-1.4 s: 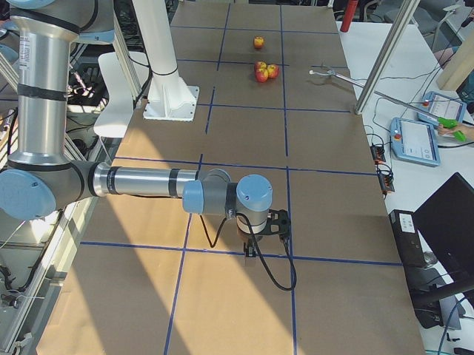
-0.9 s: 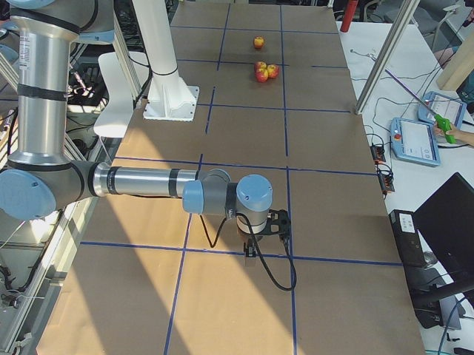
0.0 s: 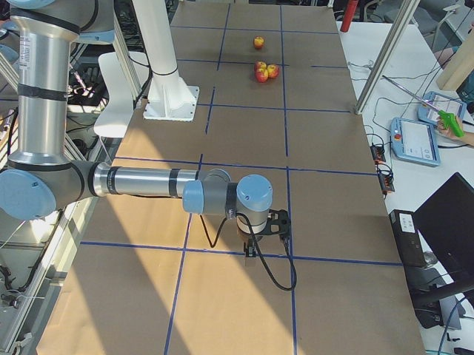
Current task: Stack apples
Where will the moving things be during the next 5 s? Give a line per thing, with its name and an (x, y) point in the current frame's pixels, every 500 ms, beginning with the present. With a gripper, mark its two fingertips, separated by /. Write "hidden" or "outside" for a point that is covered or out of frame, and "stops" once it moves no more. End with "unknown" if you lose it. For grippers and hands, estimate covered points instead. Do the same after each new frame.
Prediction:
yellow-red apple: (258, 43) (258, 43) (258, 43) (258, 43) (258, 43) (260, 43) (263, 44) (265, 45) (266, 50) (265, 58) (264, 60)
robot's left gripper: (263, 2)/(261, 6) (259, 24)/(260, 29) (258, 35)/(259, 40) (259, 40)/(259, 46) (259, 42)/(259, 48) (258, 44)/(259, 51) (258, 46)/(258, 52) (261, 46)/(263, 51) (264, 57)/(267, 61) (263, 63)/(266, 67) (263, 65)/(266, 70)

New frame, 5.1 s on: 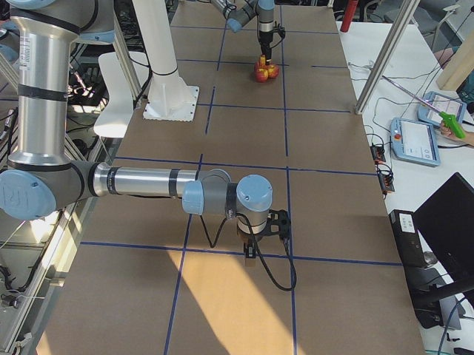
robot's left gripper: (263, 65)/(266, 70) (263, 66)/(265, 71) (263, 67)/(265, 72) (263, 64)/(266, 70) (270, 49)/(273, 55) (276, 27)/(278, 34) (273, 7)/(271, 14) outside outside stops

